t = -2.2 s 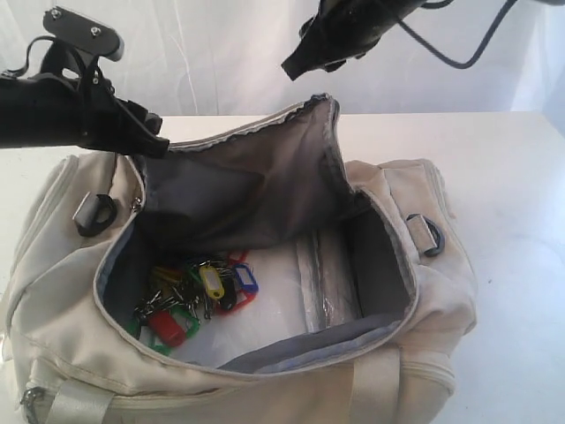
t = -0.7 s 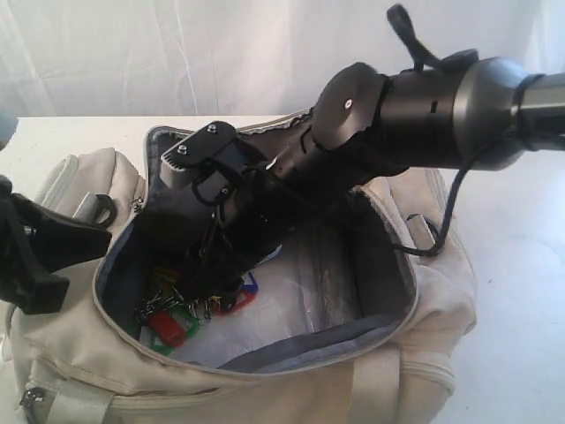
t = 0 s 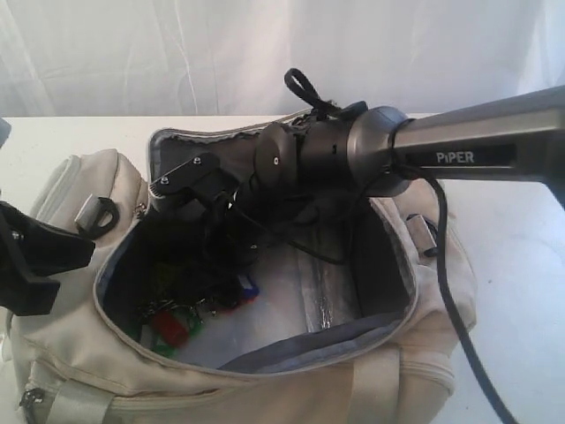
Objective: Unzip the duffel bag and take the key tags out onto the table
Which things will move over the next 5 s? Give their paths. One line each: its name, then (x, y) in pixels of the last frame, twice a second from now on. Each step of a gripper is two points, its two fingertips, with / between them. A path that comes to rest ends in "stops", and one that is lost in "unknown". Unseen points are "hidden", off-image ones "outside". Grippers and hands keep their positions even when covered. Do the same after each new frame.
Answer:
bunch of colourful key tags: (195, 301) (226, 276) (272, 230) (317, 184) (491, 153) (524, 220) (489, 321) (481, 325) (490, 323) stops
robot's left gripper: (88, 248)/(91, 250) (88, 248)/(91, 250) (88, 248)/(91, 250) (88, 248)/(92, 250) (88, 248)/(92, 250) (88, 248)/(92, 250) (88, 248)/(92, 250) (88, 248)/(92, 250) (88, 248)/(92, 250) (87, 240)/(90, 242) outside
robot's right gripper: (192, 296)/(220, 271) (235, 248)/(242, 241) (259, 213)/(265, 206) (318, 109)/(326, 102) (504, 48)/(517, 39) (550, 135)/(561, 128) (492, 259)/(501, 254) (427, 272)/(434, 270) (407, 273)/(443, 264) (458, 257)/(493, 247) outside

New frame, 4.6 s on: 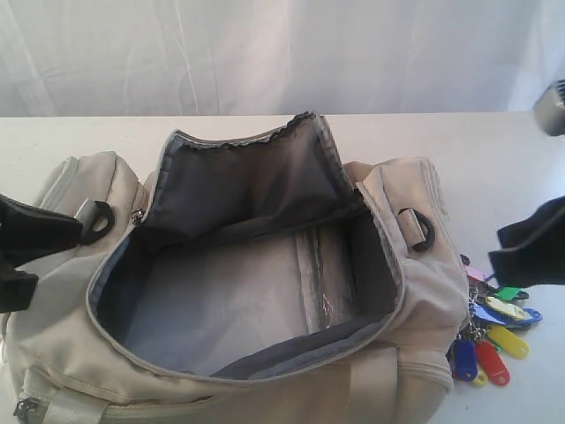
robot's left gripper: (76, 229)/(79, 231) outside outside outside outside outside outside outside outside outside outside
robot's right gripper: (499, 247)/(508, 244) outside outside outside outside outside outside outside outside outside outside

